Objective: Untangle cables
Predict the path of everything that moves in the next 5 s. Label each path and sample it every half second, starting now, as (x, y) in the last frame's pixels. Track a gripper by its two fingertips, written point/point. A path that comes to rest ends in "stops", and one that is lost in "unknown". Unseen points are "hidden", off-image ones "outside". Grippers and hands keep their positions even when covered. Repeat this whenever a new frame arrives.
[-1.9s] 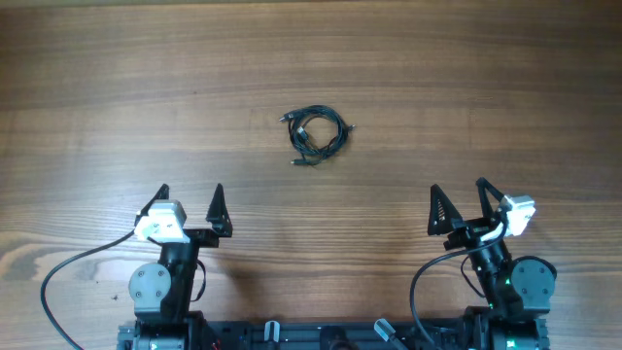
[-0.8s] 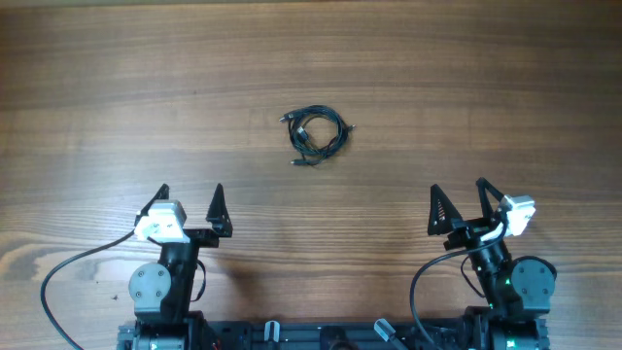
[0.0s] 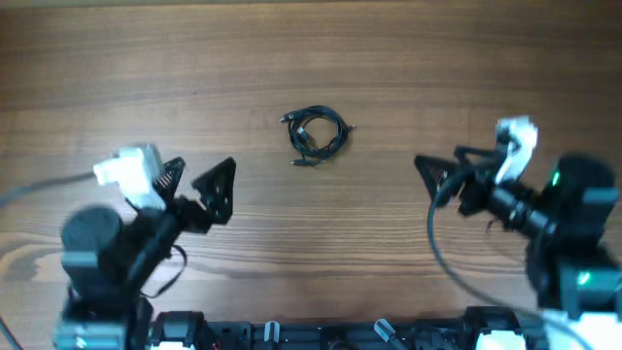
black cable: (318, 133) (318, 133) (318, 133) (318, 133) (313, 132) (311, 141) (310, 157) (310, 172) (309, 185) (309, 185) (311, 167)
black USB cable: (317, 134) (317, 134) (317, 134) (317, 134) (312, 133) (306, 145) (307, 160) (308, 175) (308, 187) (308, 187) (310, 169)
thin black cable: (319, 134) (319, 134) (319, 134) (319, 134) (314, 131) (309, 136) (309, 158) (310, 180) (310, 198) (310, 198) (311, 181)
robot's left gripper: (184, 160)/(231, 162) (214, 134)/(262, 128) (205, 130)/(253, 125) (206, 134)/(250, 129) (205, 137)/(251, 131) (203, 140)/(253, 134) (203, 138)/(253, 131) (204, 137)/(252, 131) (204, 137)/(252, 131) (203, 137)/(253, 131) (211, 137)/(245, 133)
robot's right gripper: (418, 158)/(456, 148) (338, 156)/(373, 130) (320, 128)/(345, 131) (313, 149)/(333, 155) (318, 158)/(318, 158) (328, 131)/(330, 131) (325, 176)/(365, 157) (323, 174)/(340, 172) (322, 170)/(335, 168) (325, 175)/(336, 173) (328, 140)/(328, 140)

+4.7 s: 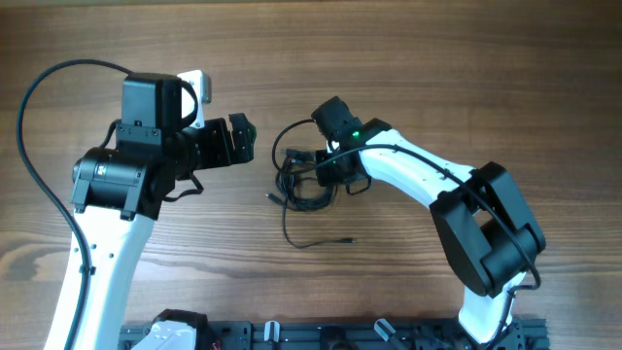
black cable: (307, 186) (314, 154) (321, 123) (321, 103) (295, 135) (271, 176) (266, 185) (266, 185) (266, 186) stops
black USB cable: (306, 188) (313, 157) (319, 127) (319, 109) (290, 144) (274, 184) (271, 193) (271, 193) (271, 194) stops
thin black cable: (308, 198) (313, 169) (319, 140) (317, 122) (291, 146) (261, 192) (255, 202) (255, 202) (255, 203) stops
robot's left gripper: (203, 137)/(253, 131) (227, 136)/(236, 135) (226, 127)/(273, 123) (292, 112)/(322, 106) (294, 135)/(294, 135) (252, 139)/(271, 138) (157, 142)/(172, 129) (154, 149)/(169, 135) stops
robot's right gripper: (330, 174)/(331, 174) (322, 100)/(322, 100) (338, 31)/(338, 31) (334, 45)/(334, 45) (402, 66)/(402, 66) (382, 63)/(438, 60) (313, 159)/(348, 138) (263, 179)/(283, 162) (259, 172)/(277, 159) (266, 178)/(279, 170) (265, 171)/(275, 165)

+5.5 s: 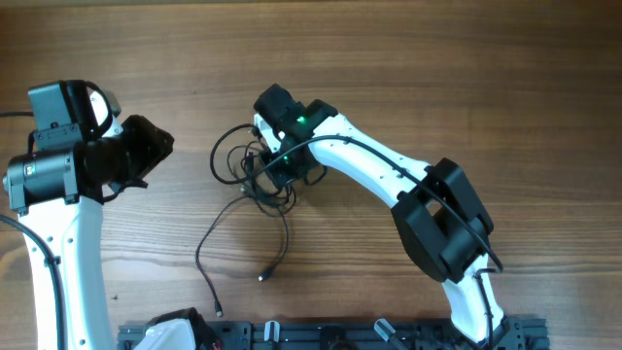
black cable: (266, 192) (281, 190) (296, 189) (299, 189) (298, 189) (301, 187) (311, 180) (330, 163) (349, 145) (370, 144) (394, 202)
black USB cable: (270, 199) (283, 197) (296, 194) (298, 194) (297, 194) (300, 192) (306, 189) (313, 186) (319, 182) (327, 182) (342, 192)
thin black cable: (255, 208) (273, 198) (292, 189) (295, 187) (294, 187) (299, 185) (305, 181) (304, 175) (302, 170) (312, 170) (364, 190)
robot's left gripper: (155, 153)/(171, 138) (157, 163)/(188, 134) (164, 166)/(197, 134) (164, 166)/(200, 137) (164, 167)/(200, 138) (163, 167)/(201, 139) (173, 168)/(202, 148) (236, 130)/(280, 125) (255, 139)/(280, 135) (206, 154)/(235, 141) (214, 157)/(245, 144)
robot's right gripper: (277, 178)/(278, 178) (272, 130)/(273, 130) (279, 130)/(299, 110) (300, 196)/(331, 173) (299, 180)/(324, 168) (327, 163)/(341, 160) (326, 128)/(326, 128) (315, 112)/(316, 112) (350, 89)/(350, 89) (452, 118)/(457, 118) (364, 157)/(417, 142)

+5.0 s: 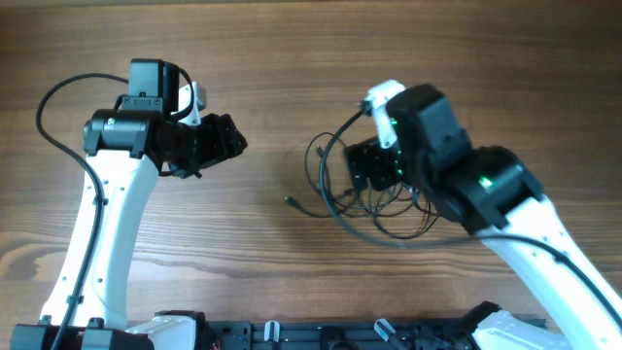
black cable: (394, 202) (395, 196) (396, 189) (396, 172) (395, 102) (420, 109) (423, 162) (425, 184) (432, 177) (440, 172) (439, 154)
black USB cable: (342, 192) (343, 189) (344, 185) (346, 180) (352, 161) stops
thin black cable: (364, 190) (368, 185) (371, 180) (374, 170) (375, 135) stops
robot's left gripper: (213, 157)/(245, 143) (214, 157)/(246, 144) (214, 158)/(246, 145) (214, 160)/(247, 146) (224, 161)/(258, 150) (259, 153)/(298, 152) (266, 155)/(308, 158) (262, 156)/(305, 160) (257, 156)/(301, 159) stops
robot's right gripper: (352, 155)/(402, 136) (379, 156)/(408, 154) (389, 154)/(409, 155) (360, 84)/(360, 84) outside outside (477, 89)/(478, 89) (389, 159)/(445, 153) (380, 191)/(424, 186) (384, 192)/(404, 189) (390, 159)/(390, 159)

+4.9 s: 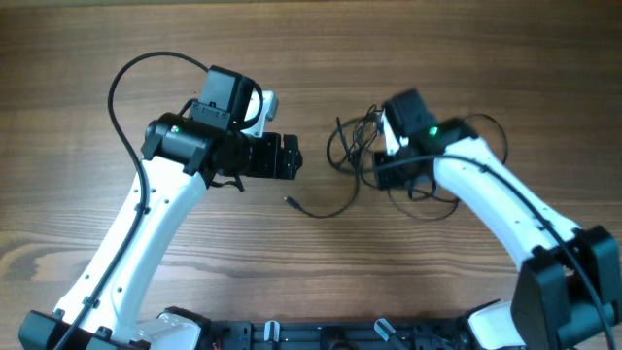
black cable: (442, 163) (420, 92) (442, 122) (519, 171) (512, 178) (526, 180) (530, 180) (530, 180) (521, 178) (538, 130) (579, 130)
black USB cable: (356, 163) (352, 162) (358, 165) (374, 154) stops
thin black cable: (372, 139) (389, 128) (389, 146) (412, 131) stops
robot's right gripper: (386, 175)/(387, 175) (454, 21)/(455, 21) outside outside outside outside (528, 120)/(561, 158) (483, 154)/(509, 188) (487, 164)/(487, 164) (606, 57)/(606, 58) outside

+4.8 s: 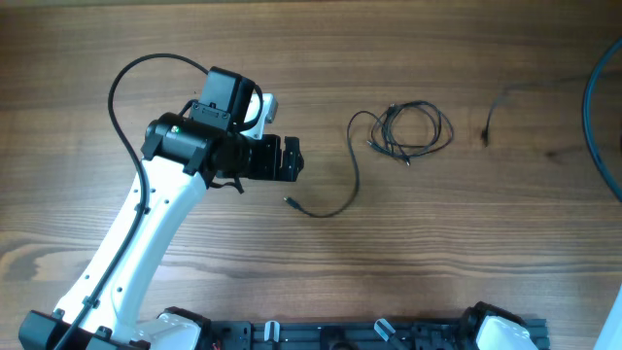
black cable: (554, 97) (617, 180) (607, 196) (601, 207) stops
black USB cable: (374, 154) (374, 154) (374, 154) (374, 154) (374, 154) (374, 154) (375, 153) (375, 153) (388, 124) (415, 79) (486, 70)
thin black cable: (412, 131) (412, 131) (412, 131) (412, 131) (412, 131) (412, 131) (412, 131) (412, 131) (419, 127) (410, 136) (392, 153)
robot's left gripper: (254, 161)/(301, 164) (253, 165)/(300, 167) (253, 162)/(301, 165) (219, 152)/(263, 134) (191, 168)/(235, 147) (191, 172)/(236, 151) (191, 174)/(236, 153) (191, 174)/(236, 153) (191, 171)/(236, 151) (191, 175)/(236, 154) (218, 174)/(264, 164)
robot's right gripper: outside outside outside (472, 106)/(502, 136) (380, 144)/(415, 124) (387, 166)/(388, 165) (373, 148)/(396, 144) (379, 170)/(403, 168) (391, 156)/(391, 156) (420, 17)/(420, 17) outside

